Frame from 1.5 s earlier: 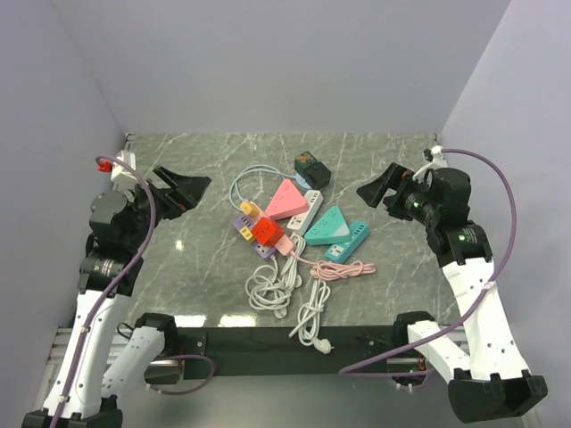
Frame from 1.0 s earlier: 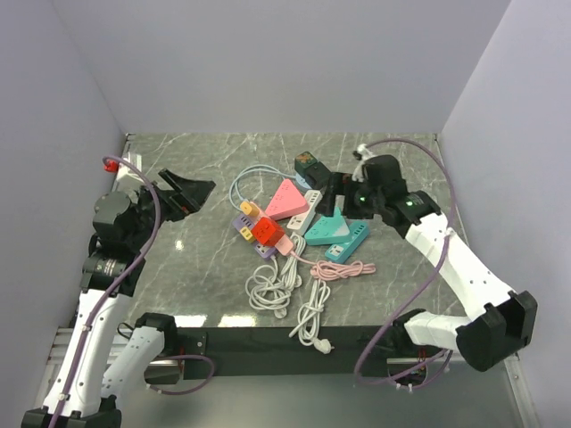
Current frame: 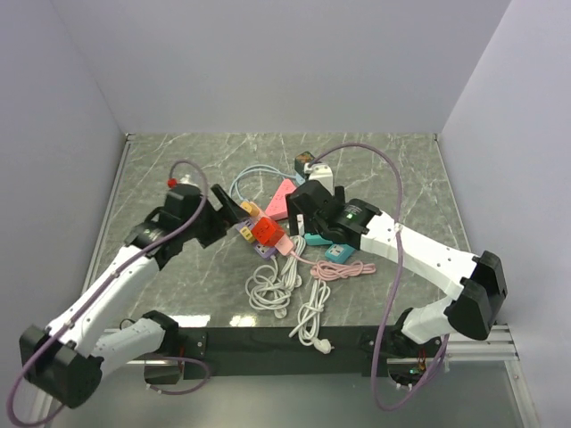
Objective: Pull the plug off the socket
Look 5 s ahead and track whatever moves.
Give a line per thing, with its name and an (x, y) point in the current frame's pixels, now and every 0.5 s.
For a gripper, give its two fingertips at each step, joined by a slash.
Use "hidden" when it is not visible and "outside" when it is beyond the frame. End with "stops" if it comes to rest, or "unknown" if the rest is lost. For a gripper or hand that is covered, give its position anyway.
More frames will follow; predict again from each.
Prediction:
red cube adapter: (267, 232) (267, 232) (267, 232) (267, 232) (267, 232) (281, 217) (287, 207) (282, 230) (281, 227) (286, 224) (338, 220)
orange-yellow plug: (249, 209) hidden hidden hidden hidden (274, 178) (273, 169) (265, 194) (263, 193) (266, 190) (263, 167)
long pink power strip: (269, 229) (269, 229) (269, 229) (269, 229) (269, 229) (279, 215) (280, 203) (275, 230) (272, 229) (273, 228) (266, 209)
robot's left gripper: (226, 232)/(248, 214) (251, 235)/(273, 213) (249, 240)/(270, 217) (208, 239)/(221, 211) (197, 250)/(208, 221) (199, 250)/(212, 222) (230, 232)/(249, 211) (251, 222)/(271, 205) (253, 226)/(272, 211) (265, 216)/(271, 211) (256, 227)/(263, 223)
robot's right gripper: (297, 222)/(329, 217) (307, 230)/(339, 231) (291, 237)/(321, 234) (260, 231)/(288, 217) (260, 243)/(282, 223) (268, 230)/(284, 218) (277, 212)/(295, 205) (272, 233)/(288, 228) (269, 231)/(285, 228) (272, 228)/(288, 226) (323, 178)/(338, 180)

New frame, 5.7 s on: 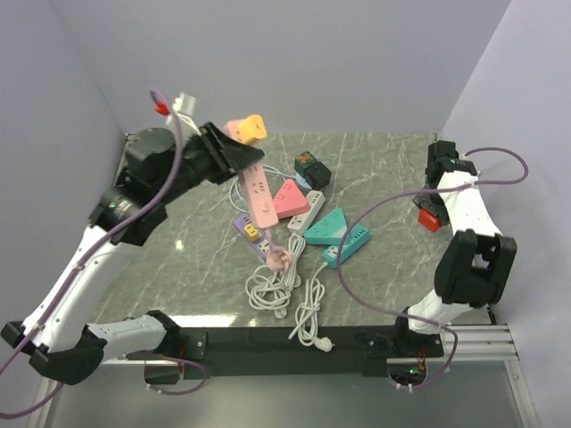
red cube adapter: (431, 217) (437, 231) (434, 238) (431, 242) (431, 242) (431, 242) hidden hidden (431, 242) (431, 242) hidden
orange-yellow plug: (252, 128) (196, 161) (193, 190) (205, 210) (225, 216) (234, 217) (236, 217) (238, 217) (291, 204) (393, 212) (399, 226)
long pink power strip: (252, 176) (198, 206) (192, 231) (199, 247) (214, 251) (222, 250) (224, 249) (226, 249) (221, 247) (189, 217) (170, 211)
robot's left gripper: (256, 155)/(262, 151) (183, 182)/(192, 178) (183, 217)/(192, 213) (197, 231)/(206, 228) (220, 236)/(227, 235) (229, 235)/(236, 234) (230, 236)/(237, 235) (230, 236)/(237, 234) (222, 237)/(229, 234) (181, 205)/(188, 201) (150, 204)/(157, 199)
robot's right gripper: (426, 212)/(443, 225) (437, 230)/(452, 242) (430, 244)/(445, 253) (417, 214)/(439, 231) (311, 210)/(335, 217) (245, 222)/(266, 222) (224, 213)/(241, 213) (229, 219)/(237, 219) (292, 199)/(298, 200) (393, 217)/(401, 220) (407, 234)/(414, 237)

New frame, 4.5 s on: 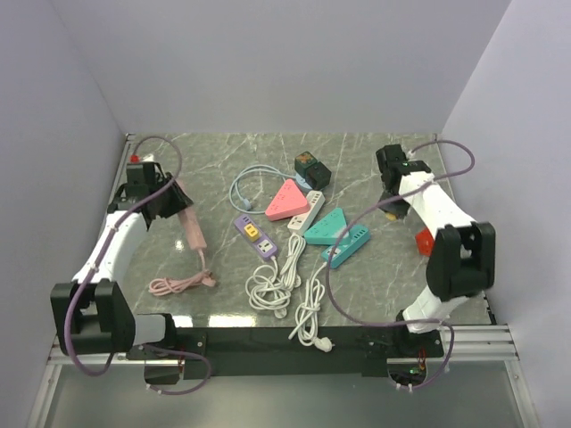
orange-yellow plug: (393, 212) (399, 225) (402, 234) (401, 235) (401, 235) hidden hidden (401, 235) stops
long pink power strip: (189, 217) (170, 211) (158, 209) stops
robot's left gripper: (184, 207)/(192, 202) (151, 205)/(158, 200) (151, 210)/(158, 206) (140, 212)/(159, 201) (131, 198)/(156, 180) (174, 225)/(197, 207) (186, 235)/(206, 218) (219, 217)/(219, 217) (240, 227)/(240, 227) (245, 227)/(245, 227) (247, 227)/(247, 227)
robot's right gripper: (390, 213)/(399, 217) (407, 234)/(415, 237) (404, 234)/(411, 237) (390, 218)/(412, 228) (340, 193)/(366, 199) (264, 228)/(286, 219) (241, 233)/(258, 222) (248, 237)/(255, 232) stops

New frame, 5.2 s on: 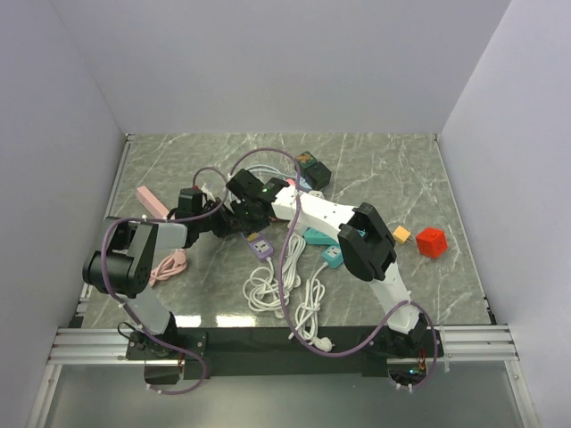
small yellow plug: (251, 233) (259, 205) (381, 207) (398, 213) (403, 217) (405, 218) (405, 218) (405, 218) (405, 218) (405, 218) hidden
long pink power strip: (158, 210) (158, 210) (158, 210) (158, 210) (158, 210) (156, 209) (147, 208) hidden (120, 206) stops
purple power strip: (254, 238) (254, 238) (253, 242) (252, 243) (252, 243) (244, 242) (202, 239) (164, 223) (149, 210) stops
robot's left gripper: (248, 226)/(248, 226) (249, 225)/(249, 225) (244, 231)/(244, 231) (241, 226)/(242, 226) (238, 240)/(257, 232) (244, 247)/(261, 239) (206, 247)/(220, 238) (153, 226)/(165, 217) (137, 212)/(156, 198) (199, 200)/(199, 200) (256, 248)/(256, 248)
robot's right gripper: (246, 235)/(253, 232) (251, 208)/(259, 205) (376, 202)/(385, 204) (403, 214)/(410, 218) (402, 209)/(425, 222) (381, 184)/(410, 199) (372, 190)/(402, 204) (360, 197)/(389, 209) (342, 203)/(371, 213) (340, 205)/(369, 216) (334, 218)/(361, 231)

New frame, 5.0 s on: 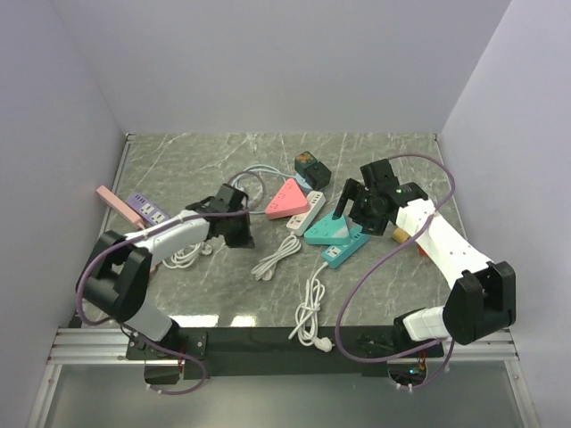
pink triangular adapter: (286, 202) (285, 203) (280, 209) (277, 212) (277, 212) (277, 212) (277, 212) (277, 212) (274, 215) (270, 225) (269, 256)
white power strip: (305, 212) (304, 213) (299, 216) (298, 217) (298, 217) (298, 217) (298, 217) (300, 216) (299, 212) (292, 211) (274, 232)
robot's left gripper: (253, 246)/(253, 246) (279, 269)/(279, 269) (282, 267)/(283, 267) (241, 230)/(264, 222) (227, 236)/(249, 226) (206, 237)/(227, 223) (193, 252)/(213, 237) (193, 254)/(214, 239) (197, 251)/(218, 238) (204, 248)/(224, 235) (208, 239)/(231, 229)
robot's right gripper: (335, 218)/(362, 230) (324, 216)/(348, 230) (316, 217)/(337, 228) (296, 214)/(317, 221) (273, 214)/(295, 221) (243, 230)/(268, 242) (251, 229)/(273, 245) (264, 212)/(279, 231) (275, 211)/(282, 219) (272, 223)/(282, 227) (276, 262)/(283, 258)

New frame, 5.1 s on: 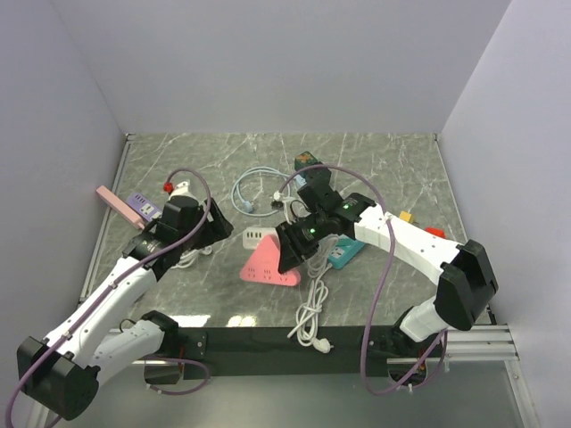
pink triangular adapter: (269, 264) (281, 288) (285, 296) (287, 300) (284, 296) (276, 290) (305, 231) (324, 201) (334, 182) (347, 167) (379, 142)
white power strip: (269, 238) (274, 260) (275, 267) (274, 269) (272, 266) (272, 260) (270, 242) (250, 213) (241, 201) (241, 201) (234, 197)
robot's left gripper: (209, 235)/(231, 226) (240, 244)/(256, 250) (254, 260)/(257, 271) (263, 282)/(265, 286) (259, 276)/(262, 280) (259, 271)/(262, 276) (251, 258)/(256, 261) (238, 231)/(246, 234) (230, 219)/(238, 221) (230, 216)/(239, 217) (221, 207)/(231, 208)
robot's right gripper: (280, 270)/(286, 265) (295, 289)/(298, 284) (303, 298)/(302, 293) (301, 298)/(301, 293) (294, 293)/(295, 288) (295, 286)/(289, 280) (319, 238)/(316, 233) (338, 205)/(337, 206) (348, 190)/(347, 186) (363, 180)/(363, 170) (385, 158)/(394, 149)

